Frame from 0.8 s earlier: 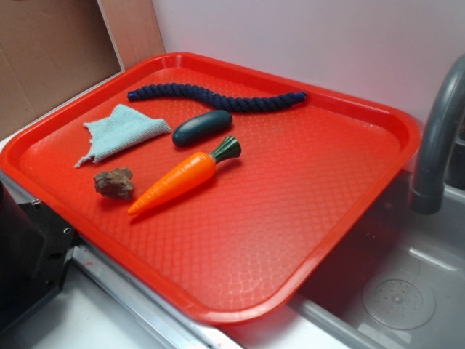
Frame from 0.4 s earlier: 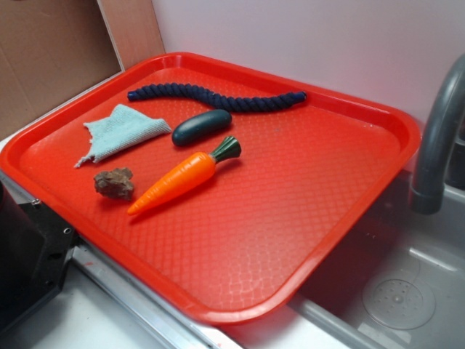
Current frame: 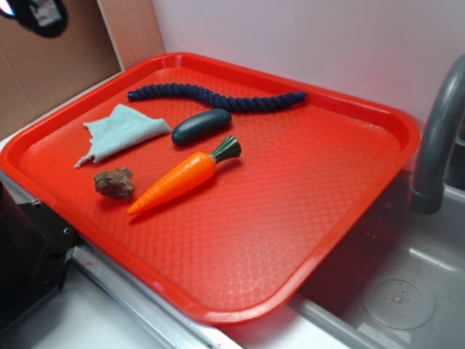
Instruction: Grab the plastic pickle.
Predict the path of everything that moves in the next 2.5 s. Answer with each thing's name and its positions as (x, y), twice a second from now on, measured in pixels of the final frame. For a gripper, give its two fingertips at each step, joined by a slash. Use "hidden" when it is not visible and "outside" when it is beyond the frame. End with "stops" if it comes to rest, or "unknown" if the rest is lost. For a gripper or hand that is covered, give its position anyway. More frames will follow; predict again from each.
dark green plastic pickle: (202, 127) (202, 127) (202, 127) (202, 128) (185, 128) (147, 93)
robot's right gripper: (26, 19)/(59, 32) (90, 68)/(125, 84) (155, 112)/(184, 130) (193, 128)/(219, 149) (199, 129)/(217, 142) (160, 104)/(180, 117)

